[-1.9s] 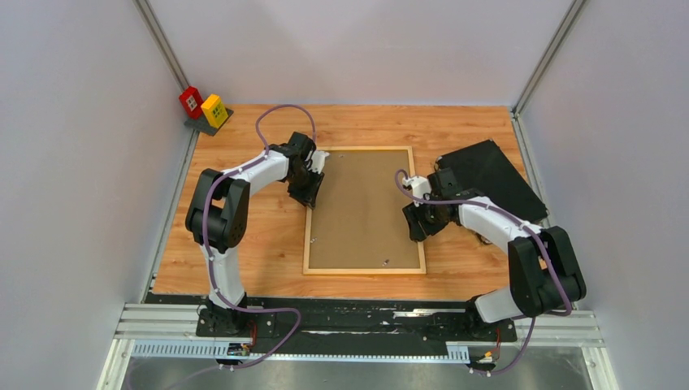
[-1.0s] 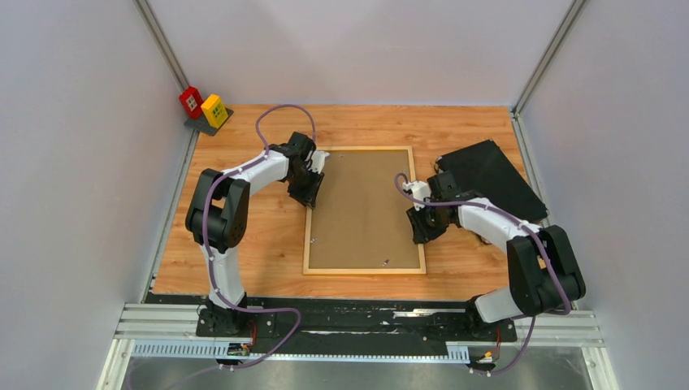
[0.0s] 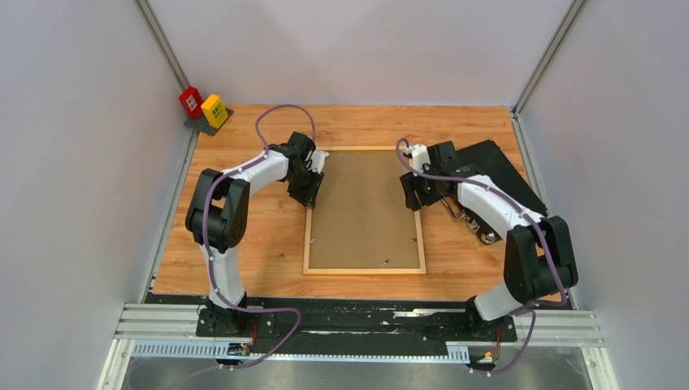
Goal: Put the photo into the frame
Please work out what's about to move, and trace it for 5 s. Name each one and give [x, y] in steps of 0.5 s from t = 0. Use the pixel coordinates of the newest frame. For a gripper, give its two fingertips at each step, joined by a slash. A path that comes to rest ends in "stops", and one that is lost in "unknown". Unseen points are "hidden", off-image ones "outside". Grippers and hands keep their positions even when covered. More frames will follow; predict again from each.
robot's left gripper: [308, 205]/[314, 208] [308, 205]/[314, 208] [309, 205]/[314, 208] [309, 205]/[315, 208] [309, 205]/[315, 208] [310, 205]/[316, 207] [310, 205]/[316, 207] [310, 205]/[316, 207] [310, 205]/[316, 207] [309, 204]/[315, 207] [302, 184]/[320, 191]
robot's right gripper: [408, 205]/[422, 198] [402, 169]/[417, 164] [404, 171]/[419, 168] [404, 170]/[418, 168] [407, 170]/[419, 168] [409, 171]/[418, 169] [411, 172]/[418, 169] [410, 175]/[422, 171] [412, 196]/[422, 194] stops

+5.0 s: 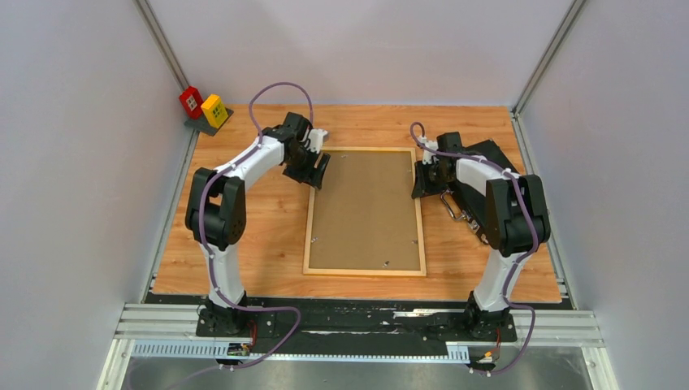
robot's left gripper: [302, 182]/[320, 188] [303, 172]/[322, 179] [307, 173]/[324, 178] [313, 173]/[322, 175] [313, 173]/[322, 175] [304, 178]/[322, 184] [293, 193]/[311, 201] [290, 209]/[307, 219] [296, 212]/[312, 221] [306, 214]/[322, 225] [309, 216]/[324, 227]
robot's right gripper: [414, 196]/[418, 195] [415, 196]/[419, 195] [415, 196]/[419, 195] [415, 196]/[419, 195] [415, 196]/[419, 195] [415, 196]/[419, 195] [415, 196]/[419, 196] [414, 189]/[418, 190] [414, 181]/[418, 182] stops

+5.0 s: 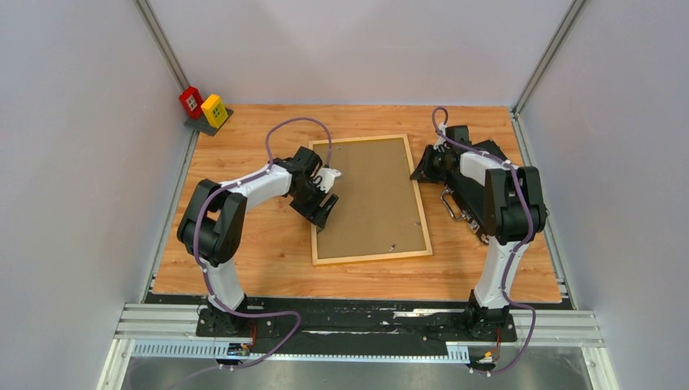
wooden picture frame with brown backing: [367, 199] [367, 199] [367, 199] [367, 199] [367, 199] [367, 199] [365, 199] [352, 201] [354, 211] [355, 218] [355, 218]
robot's left gripper: [309, 217]/[324, 228] [309, 217]/[324, 229] [310, 218]/[323, 230] [311, 220]/[322, 230] [309, 219]/[325, 234] [300, 211]/[318, 226] [280, 194]/[301, 205] [256, 188]/[280, 197] [249, 194]/[274, 203] [248, 195]/[273, 204] [249, 200]/[273, 209]
robot's right gripper: [413, 177]/[416, 178] [414, 176]/[417, 178] [414, 176]/[417, 178] [414, 176]/[417, 178] [413, 176]/[417, 178] [408, 175]/[419, 179] [411, 181]/[414, 182] [389, 173]/[392, 171] [382, 175]/[383, 173] [373, 182]/[381, 169] [380, 178]/[384, 174]

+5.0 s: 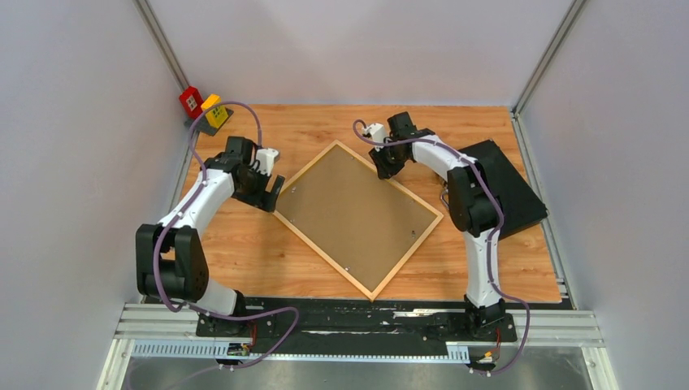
wooden picture frame with brown backing: [355, 218] [351, 214] [345, 213] [338, 216] stops
robot's left gripper: [248, 200]/[273, 210] [245, 200]/[271, 210] [237, 201]/[263, 211] [245, 201]/[269, 210] [253, 204]/[274, 213] [255, 210]/[274, 218] [260, 212]/[275, 218] stops
robot's right gripper: [381, 177]/[384, 174] [381, 174]/[382, 173] [356, 167]/[357, 165] [345, 170]/[346, 165] [348, 175]/[350, 166] [355, 175]/[359, 166] [377, 184]/[388, 175] [406, 201]/[419, 197] [405, 210]/[417, 208] [405, 212]/[410, 211] [405, 212]/[410, 211]

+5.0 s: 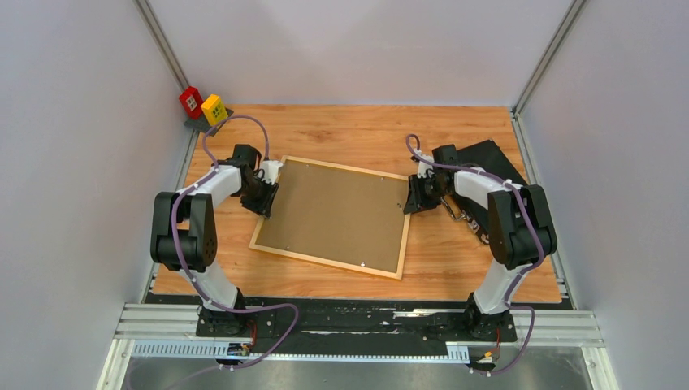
wooden picture frame with brown backing: [336, 217] [336, 217] [336, 217] [336, 217] [336, 217] [336, 217] [336, 216] [338, 215] [342, 234] [342, 240] [341, 241]
robot's left gripper: [262, 214]/[269, 217] [262, 214]/[269, 217] [256, 215]/[272, 223] [255, 202]/[273, 209] [267, 194]/[277, 196] [270, 195]/[276, 196] [273, 196]/[273, 196] [274, 201]/[274, 201] [276, 216]/[276, 216] stops
robot's right gripper: [405, 212]/[410, 211] [405, 212]/[410, 211] [405, 212]/[410, 211] [406, 211]/[410, 211] [410, 207]/[414, 207] [408, 207]/[417, 206] [406, 206]/[410, 206] [410, 191]/[412, 191] [407, 197]/[421, 195] [411, 214]/[426, 212] [408, 218]/[422, 217]

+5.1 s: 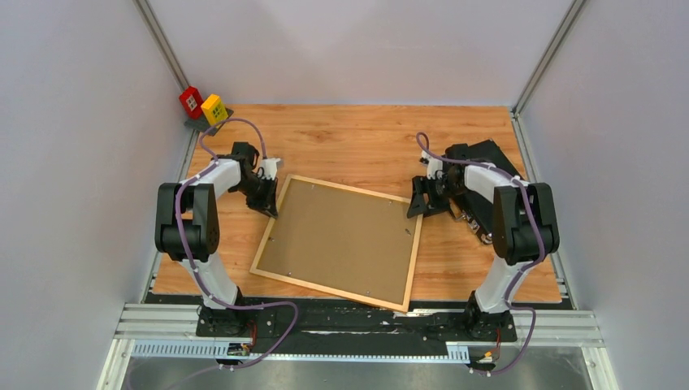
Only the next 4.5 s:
wooden picture frame with brown backing: [341, 241] [347, 233] stops
robot's left gripper: [276, 217]/[277, 217] [273, 224]/[290, 227] [270, 217]/[289, 222] [261, 205]/[283, 212] [258, 203]/[281, 210] [258, 204]/[281, 211] [258, 204]/[281, 211] [259, 204]/[281, 211] [258, 204]/[281, 211] [253, 203]/[277, 211]
robot's right gripper: [407, 215]/[421, 215] [394, 181]/[407, 180] [404, 192]/[419, 189] [411, 197]/[427, 193] [405, 201]/[420, 195] [405, 204]/[417, 199] [407, 202]/[416, 199] [409, 201]/[415, 198] [407, 201]/[418, 197] [408, 196]/[425, 187]

